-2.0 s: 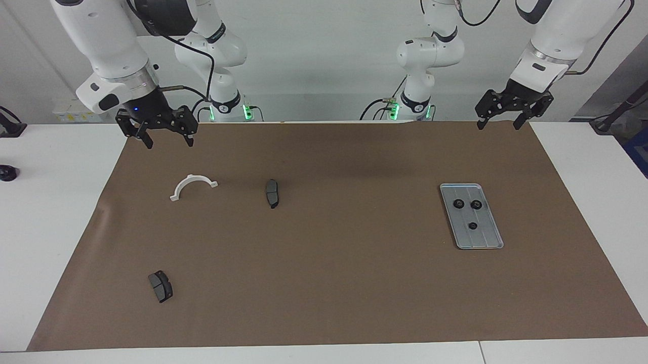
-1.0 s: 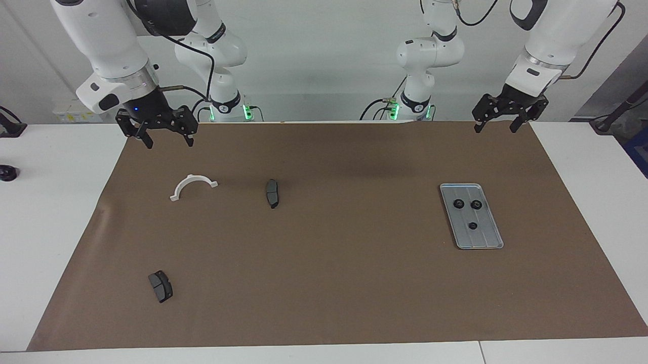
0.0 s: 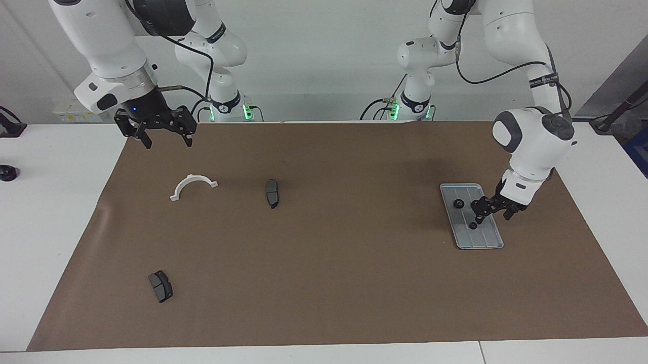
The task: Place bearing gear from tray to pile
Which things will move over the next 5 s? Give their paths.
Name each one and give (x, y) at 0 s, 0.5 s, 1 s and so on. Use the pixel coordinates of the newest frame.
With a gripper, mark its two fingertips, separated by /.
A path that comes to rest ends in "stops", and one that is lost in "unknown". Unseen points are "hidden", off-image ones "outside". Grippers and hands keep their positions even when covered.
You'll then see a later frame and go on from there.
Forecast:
small black bearing gear: (473, 225) (473, 225) (473, 225) (473, 225) (473, 225) (473, 225) (479, 220) (462, 220) (354, 235) (345, 239) (344, 242)
robot's left gripper: (480, 223)/(506, 219) (470, 229)/(493, 225) (470, 227)/(482, 225) (467, 227)/(480, 226) (467, 226)/(479, 224) (471, 225)/(477, 224) (477, 220)/(484, 219) (413, 225)/(420, 223) (350, 236)/(356, 235) (342, 242)/(348, 240) (334, 239)/(351, 235)
robot's right gripper: (150, 146)/(188, 144) (150, 146)/(188, 144) (150, 146)/(188, 144) (150, 146)/(188, 144) (150, 146)/(187, 144) (150, 146)/(187, 144) (150, 146)/(187, 144) (159, 149)/(196, 149) (173, 155)/(209, 154) (179, 156)/(215, 155) (182, 157)/(217, 156)

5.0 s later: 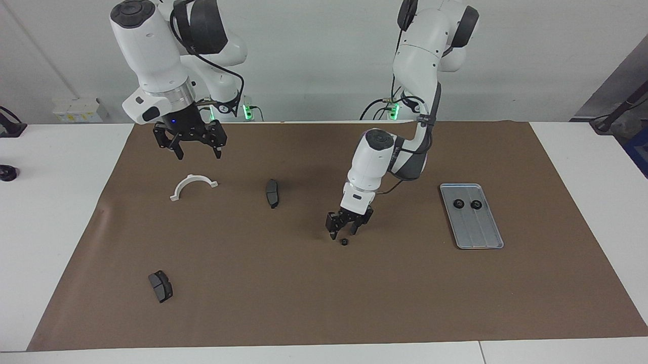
small black bearing gear: (344, 242) (344, 242) (344, 242) (344, 242) (344, 242) (344, 242) (344, 242) (344, 242) (343, 243) (295, 255) (224, 266)
large black bearing gear: (459, 203) (459, 203) (459, 203) (459, 203) (459, 203) (459, 203) (459, 203) (459, 203) (459, 205) (461, 205) (392, 213)
robot's left gripper: (334, 239)/(352, 234) (390, 221)/(415, 211) (444, 208)/(468, 198) (459, 208)/(479, 197) (455, 210)/(474, 199) (455, 210)/(468, 202) (457, 211)/(465, 206) (458, 211)/(464, 207) (460, 210)/(467, 206) (461, 209)/(470, 206) (391, 213)/(401, 211)
robot's right gripper: (182, 157)/(217, 156) (200, 184)/(234, 182) (244, 226)/(278, 224) (300, 247)/(331, 247) (326, 246)/(355, 244) (332, 246)/(360, 243) (334, 246)/(351, 245) (336, 246)/(349, 245) (339, 245)/(346, 245) (292, 257)/(300, 257) (217, 270)/(225, 268)

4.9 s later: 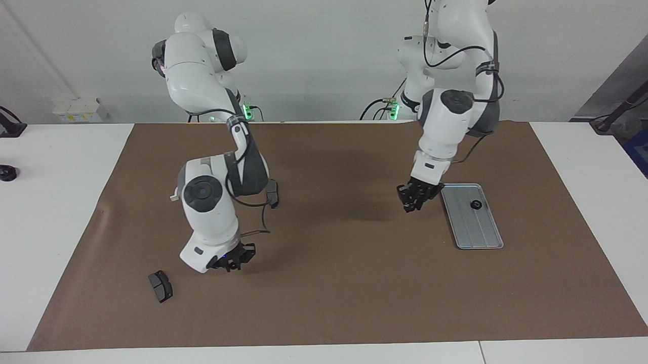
small black bearing gear: (233, 267) (193, 263) stops
large black bearing gear: (409, 207) (337, 233) (327, 239) (327, 240) (327, 240) (327, 240) (327, 240) (319, 242) (275, 254) (231, 257) (204, 249)
large black bearing gear: (476, 204) (476, 204) (476, 204) (476, 204) hidden (476, 204) (476, 204) (476, 204) (475, 205) (476, 206) (453, 209)
robot's left gripper: (413, 211)/(423, 209) (336, 236)/(346, 234) (321, 241)/(335, 239) (351, 230)/(377, 220) (432, 226)/(451, 208) (478, 221)/(491, 203) (478, 215)/(489, 198) (473, 214)/(483, 199) (473, 211)/(480, 201) (475, 211)/(479, 204) (465, 212)/(471, 206)
robot's right gripper: (232, 268)/(240, 267) (191, 266)/(200, 264) (176, 266)/(199, 261) (209, 261)/(239, 257) (293, 244)/(323, 243) (314, 241)/(342, 239) (314, 244)/(336, 242) (319, 245)/(329, 244) (293, 256)/(304, 255) (218, 263)/(230, 261) (198, 250)/(209, 248)

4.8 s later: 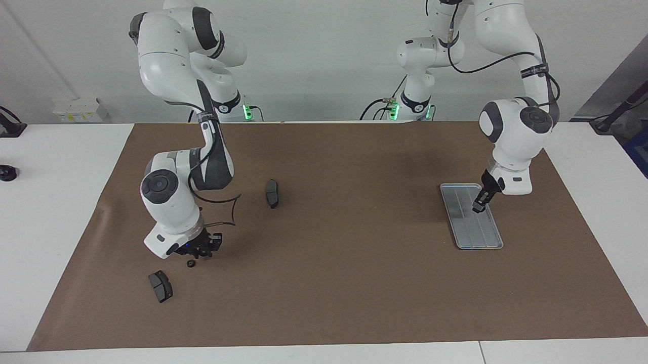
large black bearing gear: (204, 252) (204, 244) (204, 238) (204, 238) (204, 238) (204, 238) (204, 238) (204, 238) (204, 238) (204, 238) hidden
large black bearing gear: (478, 206) (412, 213) (355, 220) (331, 230) (332, 234) (332, 234) (332, 234) (332, 234) (331, 234) (310, 243) (259, 261)
robot's left gripper: (478, 211)/(482, 205) (415, 214)/(424, 210) (342, 230)/(351, 227) (326, 233)/(337, 231) (331, 231)/(357, 225) (408, 214)/(438, 210) (466, 203)/(497, 203) (495, 171)/(529, 172) (486, 139)/(521, 142) (483, 123)/(520, 126) (483, 125)/(519, 127)
robot's right gripper: (198, 257)/(209, 255) (194, 240)/(209, 239) (192, 239)/(221, 236) (243, 242)/(272, 239) (269, 244)/(296, 241) (315, 240)/(339, 237) (327, 241)/(349, 237) (325, 242)/(343, 239) (325, 241)/(337, 239) (315, 245)/(325, 244) (249, 271)/(260, 269)

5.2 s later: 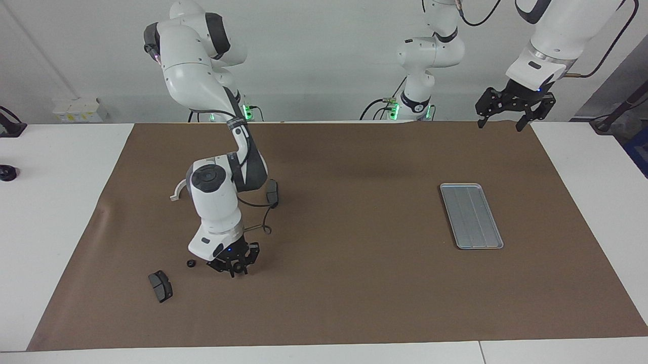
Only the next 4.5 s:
large black bearing gear: (238, 269) (223, 273) (219, 276) stops
robot's left gripper: (483, 125)/(518, 128) (482, 126)/(518, 128) (489, 126)/(524, 128) (488, 126)/(523, 128) (482, 126)/(517, 128) (485, 126)/(520, 128) (473, 134)/(508, 136) (476, 132)/(511, 133) (482, 136)/(517, 137) (485, 133)/(520, 135)
robot's right gripper: (233, 275)/(244, 272) (212, 281)/(223, 278) (194, 275)/(225, 268) (168, 230)/(202, 225) (145, 178)/(181, 175) (142, 138)/(176, 136) (155, 132)/(192, 130) (166, 132)/(203, 128) (178, 129)/(215, 126) (168, 130)/(205, 128)

